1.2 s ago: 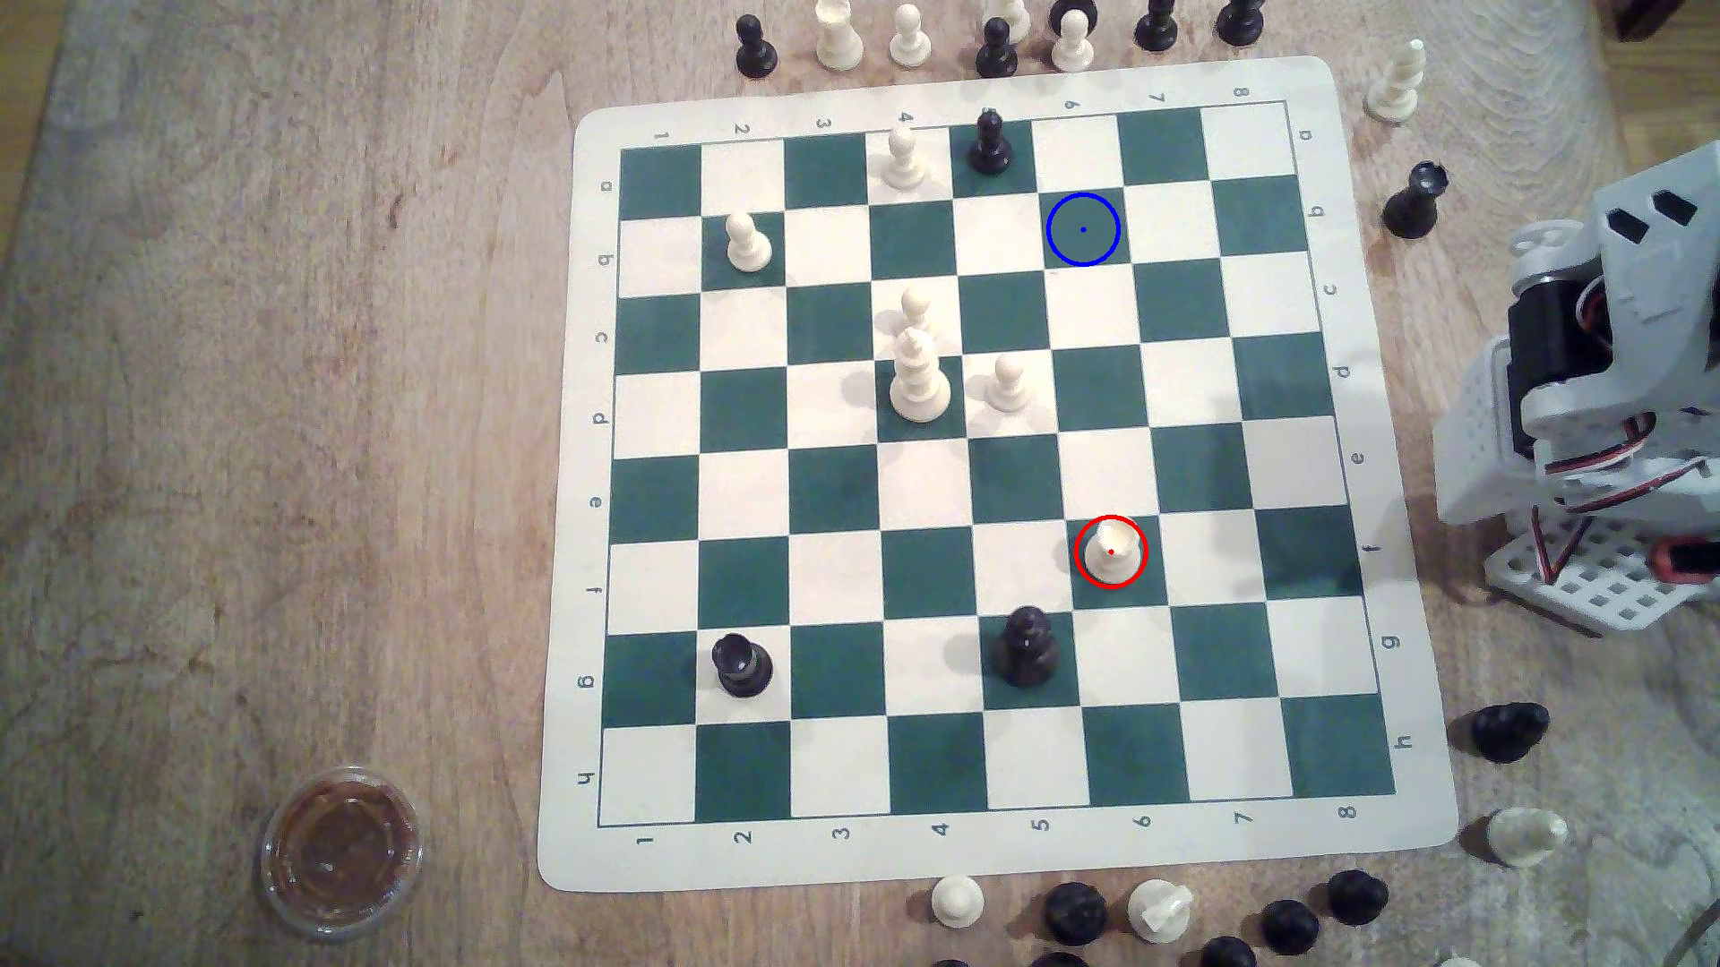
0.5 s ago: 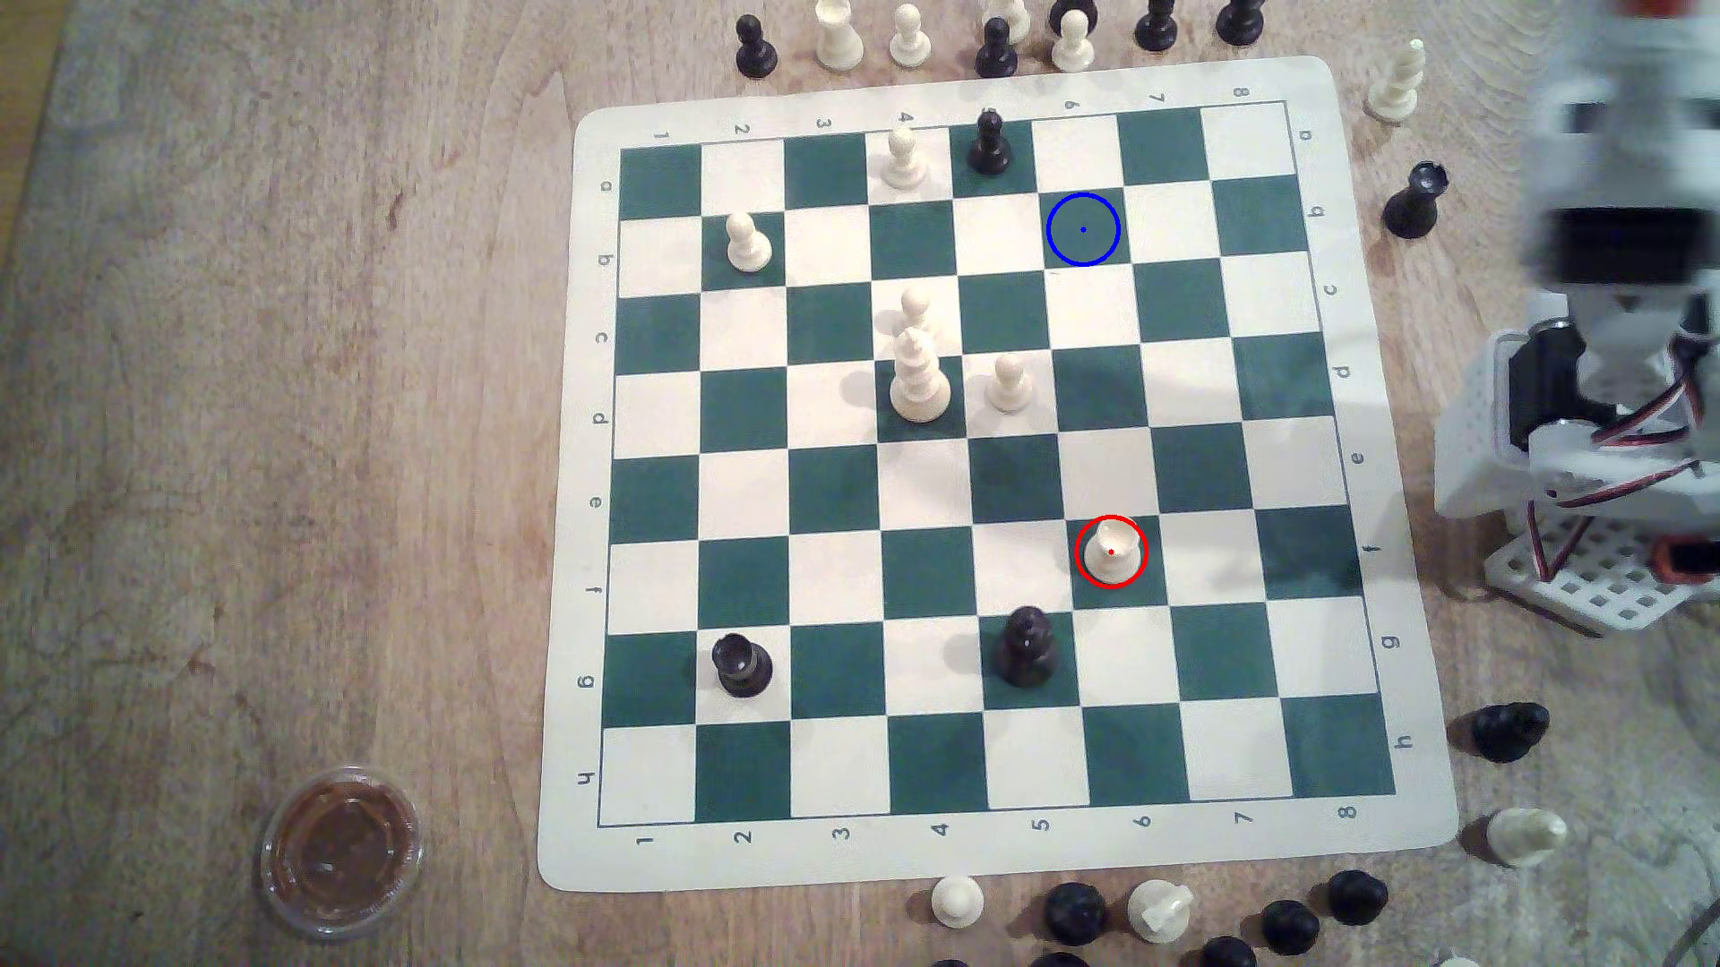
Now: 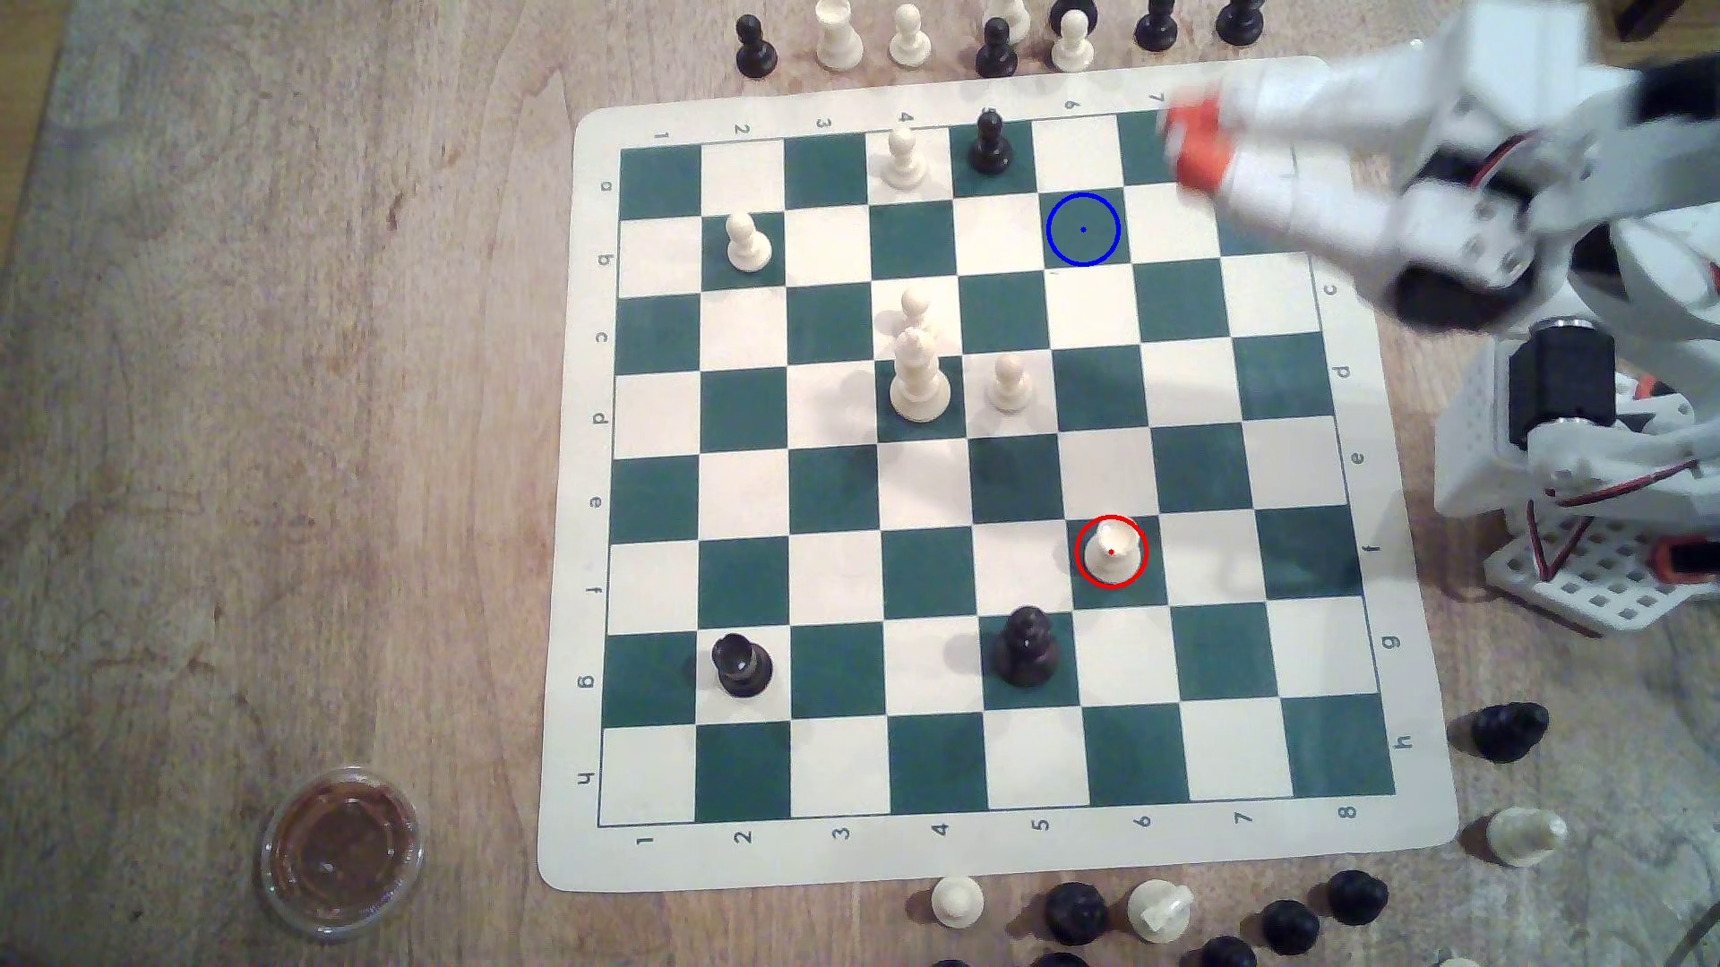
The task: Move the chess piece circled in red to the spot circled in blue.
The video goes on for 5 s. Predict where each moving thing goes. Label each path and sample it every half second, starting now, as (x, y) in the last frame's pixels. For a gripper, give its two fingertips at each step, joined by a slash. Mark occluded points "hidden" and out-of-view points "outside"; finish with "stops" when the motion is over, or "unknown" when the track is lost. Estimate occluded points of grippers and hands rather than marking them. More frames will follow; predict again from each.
white chess rook: (1113, 551) (1113, 551) (1113, 551) (1113, 551) (1113, 551) (1113, 551) (1113, 550) (1115, 503) (1113, 371) (1102, 212) (1080, 180)
gripper: (1135, 213)/(1135, 212) (1267, 530)/(1254, 498) (1240, 554)/(1212, 491) (1162, 529)/(1142, 464) (1136, 530)/(1117, 465) (1114, 554)/(1094, 494) (1116, 566)/(1104, 531) (1136, 561)/(1129, 540) (1107, 379)/(1107, 357) (1097, 226)/(1103, 206) (1061, 193)/(1068, 174)

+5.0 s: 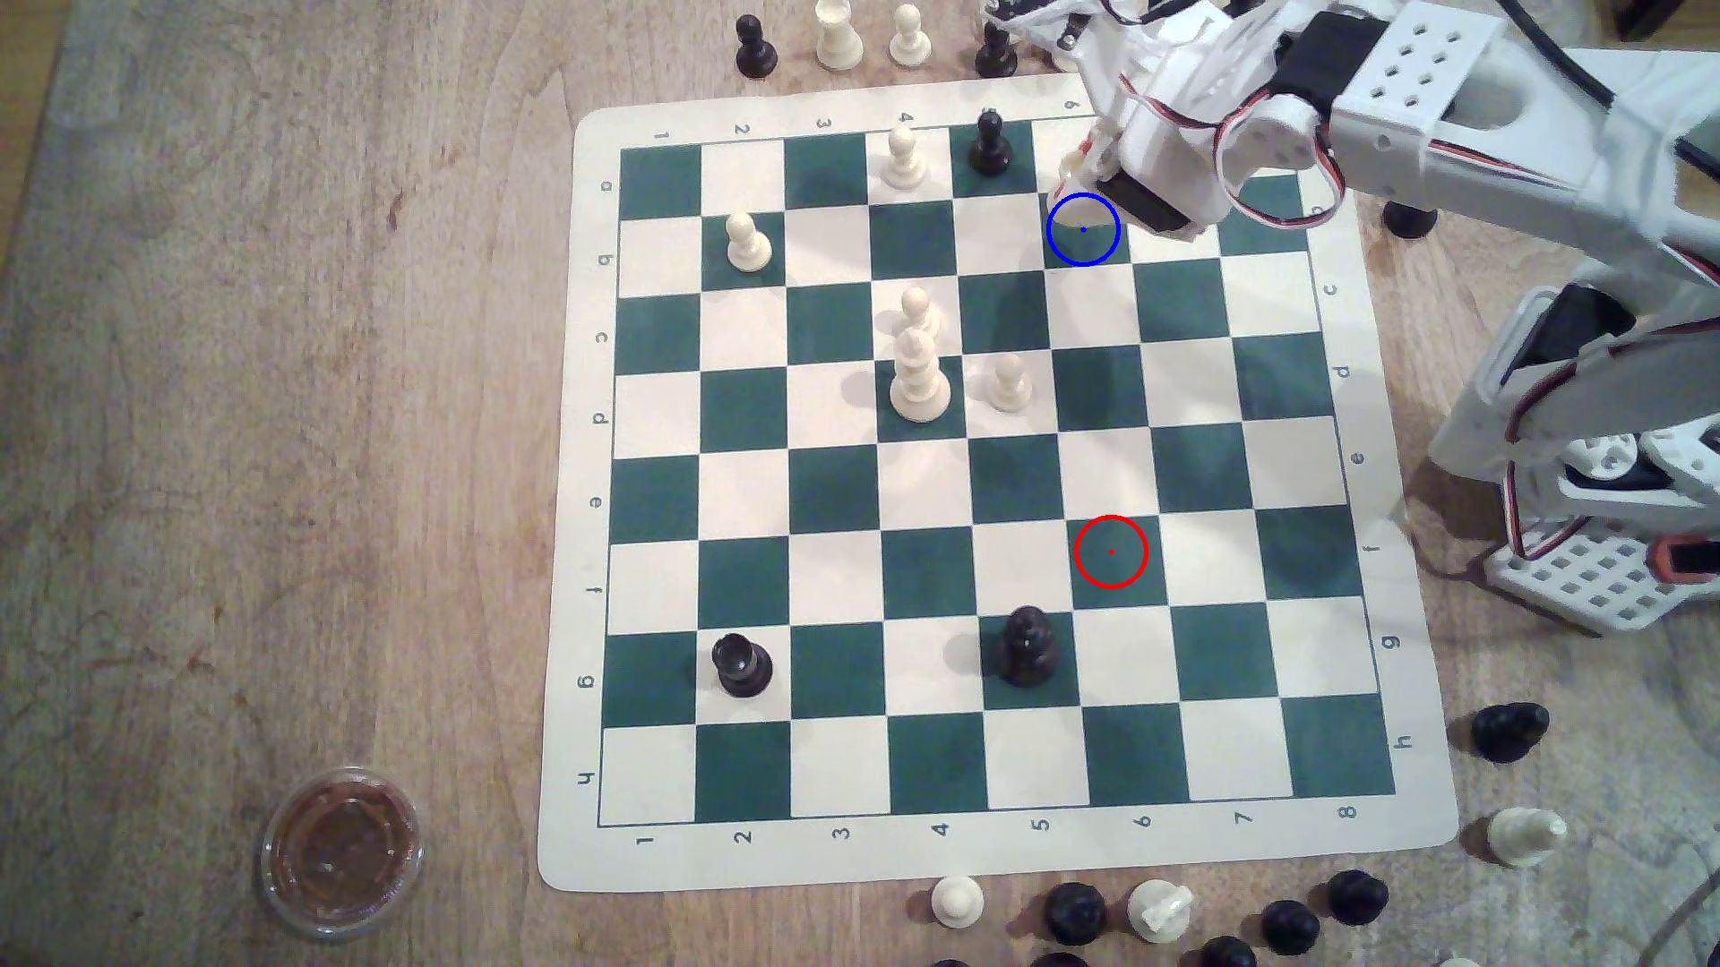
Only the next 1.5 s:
white chess rook: (1080, 180) (1091, 215) stops

